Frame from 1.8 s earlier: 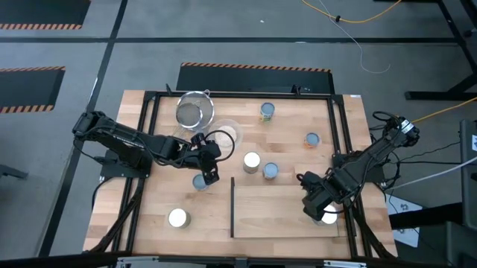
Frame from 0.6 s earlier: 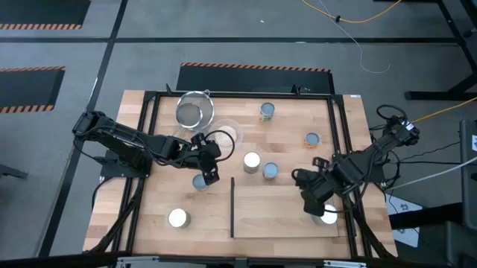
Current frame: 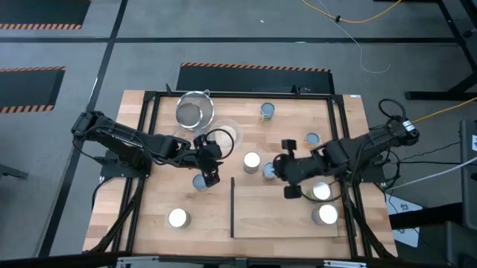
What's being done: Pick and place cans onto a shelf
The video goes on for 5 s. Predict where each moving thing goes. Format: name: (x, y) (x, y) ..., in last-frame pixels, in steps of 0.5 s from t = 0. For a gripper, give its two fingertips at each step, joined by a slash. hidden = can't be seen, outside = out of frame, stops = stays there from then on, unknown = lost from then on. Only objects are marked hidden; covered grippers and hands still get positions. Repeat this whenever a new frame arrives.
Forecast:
large green-label can: (180, 219) (180, 219) (180, 219) (180, 219) (180, 219) (182, 227) (185, 235) (188, 243) (223, 228) (257, 213) (273, 211)
robot's left gripper: (222, 159)/(223, 163) (209, 179)/(209, 183) (176, 207)/(176, 211) (175, 205)/(176, 210) (177, 206)/(177, 210) (177, 207)/(177, 208) (174, 212)/(174, 212) (184, 228)/(184, 228) (222, 204)/(222, 204) (252, 194)/(252, 194) (268, 197)/(268, 197)
robot's right gripper: (273, 171)/(272, 167) (257, 156)/(257, 153) (257, 161)/(257, 157) (258, 165)/(258, 162) (258, 165)/(258, 162) (266, 167)/(266, 163) (285, 173)/(284, 169) (285, 174)/(285, 170) (286, 175)/(286, 172) (300, 178)/(300, 175) (306, 169)/(306, 166)

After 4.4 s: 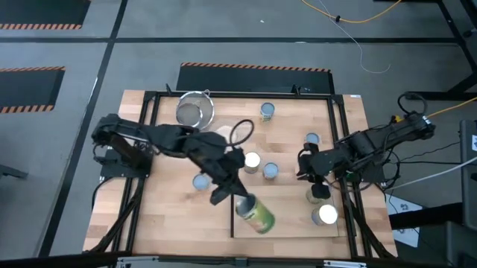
large green-label can: (255, 214) (271, 211) (264, 204) (256, 200) (255, 200) stops
robot's left gripper: (248, 195)/(248, 195) (269, 198)/(269, 198) (256, 188)/(256, 188) (250, 188)/(250, 188) (248, 188)/(248, 188) (249, 185)/(249, 185) (248, 182)/(248, 182) (248, 182)/(248, 184) (248, 184)/(249, 187) (249, 184)/(250, 187) (244, 177)/(245, 181)
robot's right gripper: (298, 180)/(298, 176) (306, 169)/(306, 166) (306, 170)/(306, 166) (306, 170)/(306, 166) (306, 170)/(305, 166) (306, 170)/(305, 166) (306, 170)/(305, 166) (306, 170)/(305, 166) (306, 170)/(305, 166) (305, 170)/(305, 166) (297, 176)/(296, 172)

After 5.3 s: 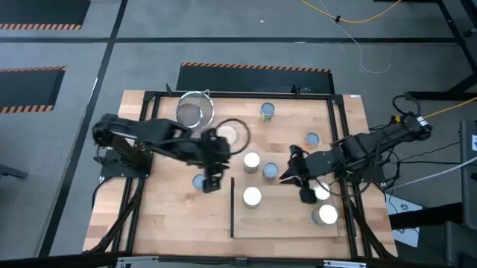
large green-label can: (252, 198) (252, 198) (252, 198) (252, 198) (252, 198) (259, 200) (283, 216) (298, 219) (302, 220) stops
robot's left gripper: (228, 164)/(229, 168) (209, 181)/(209, 185) (212, 190)/(211, 193) stops
robot's right gripper: (281, 183)/(280, 180) (258, 199)/(257, 195) (254, 208)/(253, 205) (255, 208)/(253, 205) (255, 207)/(255, 205) (258, 207)/(258, 207) (285, 223)/(284, 223) (300, 227)/(300, 227) stops

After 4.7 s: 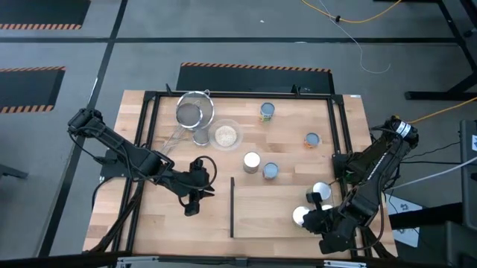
robot's left gripper: (215, 191)/(215, 195) (215, 191)/(215, 195) (215, 191)/(215, 195) (230, 179)/(229, 183) (223, 159)/(222, 163) (214, 166)/(213, 170) stops
robot's right gripper: (303, 226)/(303, 225) (304, 228)/(303, 223) (304, 230)/(302, 224) (272, 191)/(272, 184) (252, 171)/(253, 166) (249, 171)/(249, 166) stops

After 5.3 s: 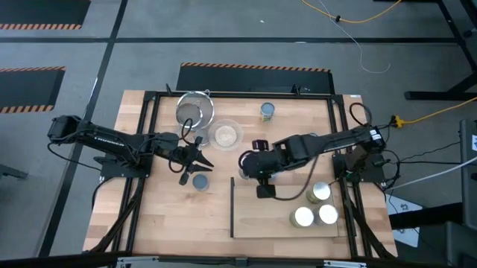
large blue-label can: (248, 169) (274, 181) (291, 183) (293, 188) (295, 192) stops
robot's right gripper: (251, 172)/(251, 172) (276, 190)/(276, 190) (293, 192)/(293, 192) (297, 196)/(297, 196) (298, 199)/(298, 199) (298, 200)/(298, 200) (298, 202)/(298, 199) (298, 204)/(297, 200) (298, 205)/(297, 201) (296, 203)/(296, 199) (283, 191)/(283, 187)

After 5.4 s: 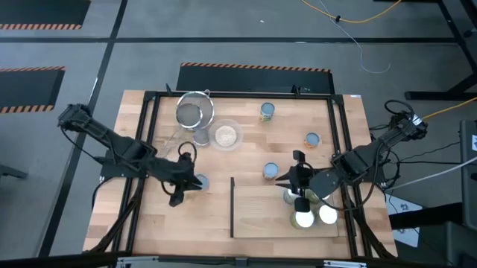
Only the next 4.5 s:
small can with blue lid: (200, 182) (200, 182) hidden hidden hidden hidden hidden (203, 184) (221, 183) (234, 183)
robot's left gripper: (203, 185)/(202, 188) (200, 190)/(200, 193) (203, 187)/(203, 191) (203, 187)/(203, 191) (202, 186)/(203, 192) (203, 187)/(203, 191) (202, 189)/(202, 190) (202, 191)/(202, 191) (212, 185)/(212, 186) (235, 195)/(235, 195)

